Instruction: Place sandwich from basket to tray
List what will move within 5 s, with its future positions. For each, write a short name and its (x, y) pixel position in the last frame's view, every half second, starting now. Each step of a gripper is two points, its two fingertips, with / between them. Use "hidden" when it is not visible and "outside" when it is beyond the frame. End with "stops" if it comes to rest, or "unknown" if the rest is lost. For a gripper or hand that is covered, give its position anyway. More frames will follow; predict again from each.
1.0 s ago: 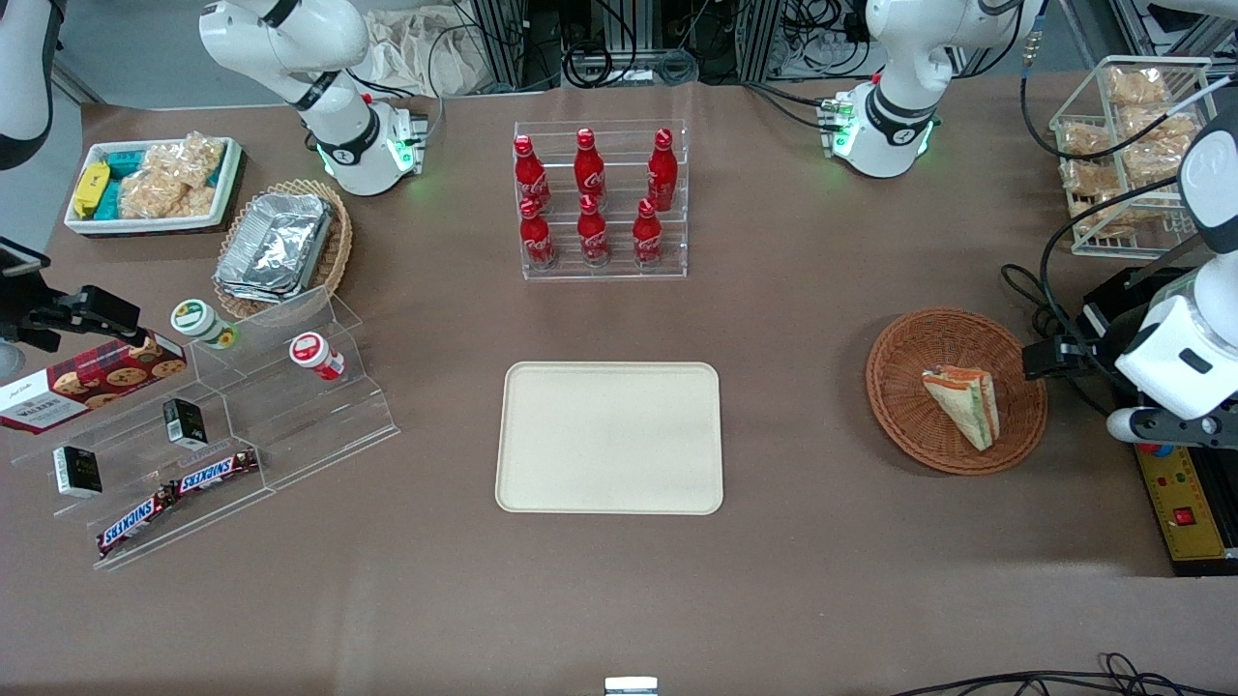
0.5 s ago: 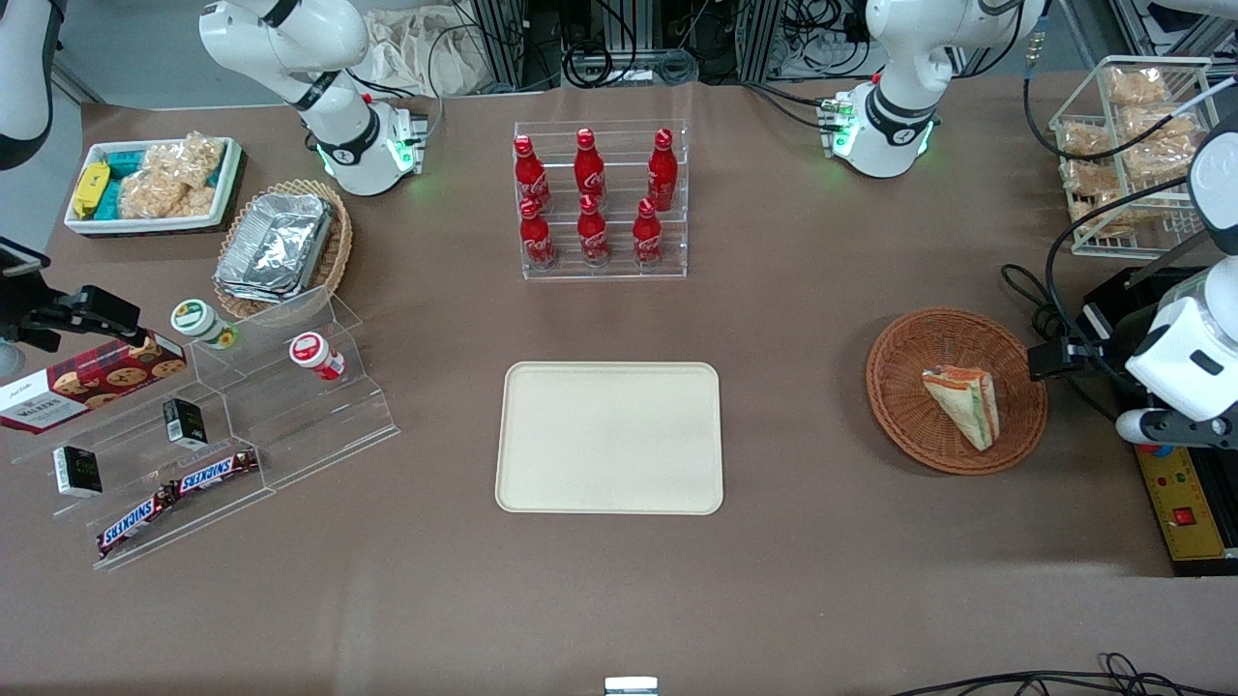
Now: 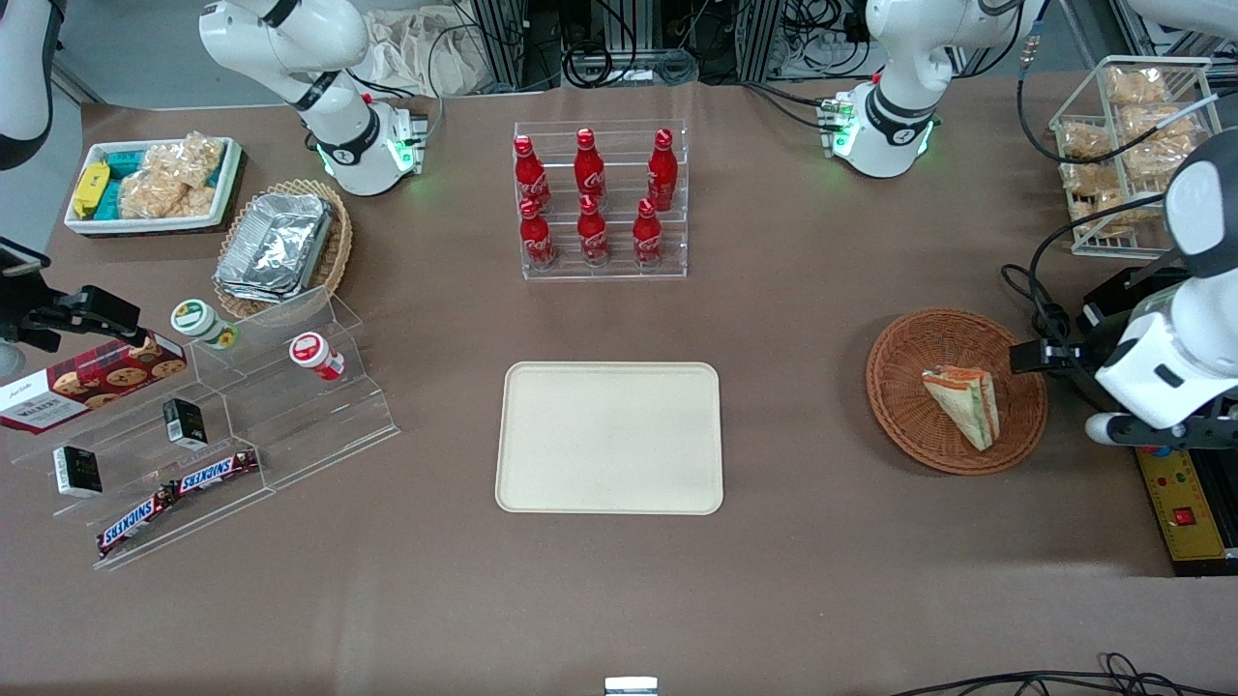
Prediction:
wrapped triangular sandwich: (965, 404) (965, 404) (964, 402) (963, 400) (961, 398) (962, 388) (940, 389) hidden (689, 447) stops
gripper: (1012, 378)/(1087, 380) (1003, 385)/(1066, 382) (966, 398)/(1018, 386) (952, 421)/(995, 402) (956, 406)/(973, 399) (987, 387)/(1000, 383) (833, 402)/(845, 402) (714, 440)/(725, 440) (681, 451)/(691, 451) (676, 437)/(709, 436) (752, 420)/(815, 415)

